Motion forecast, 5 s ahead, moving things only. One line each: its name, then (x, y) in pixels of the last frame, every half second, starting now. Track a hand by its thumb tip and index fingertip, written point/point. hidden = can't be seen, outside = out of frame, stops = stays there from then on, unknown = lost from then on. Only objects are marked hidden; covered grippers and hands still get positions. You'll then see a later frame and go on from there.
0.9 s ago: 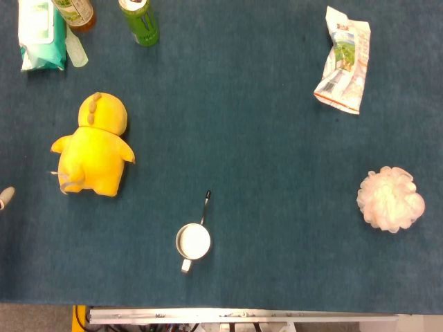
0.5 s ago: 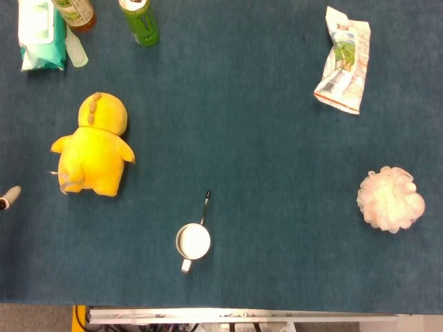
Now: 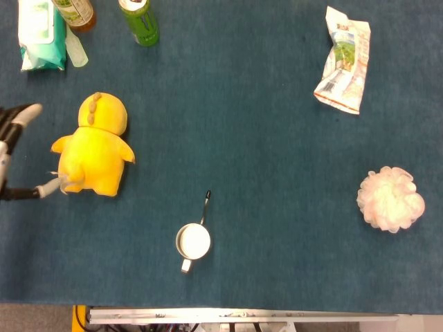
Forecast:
five-fingered robot hand: (64, 178)/(40, 107) (94, 174)/(87, 107) (106, 177)/(102, 115) (104, 182)/(101, 123) (96, 186)/(92, 126) (106, 188)/(103, 127) (115, 193)/(113, 133) (110, 196)/(106, 135) (117, 194)/(113, 132) (110, 204)/(106, 142) (95, 217)/(90, 155)

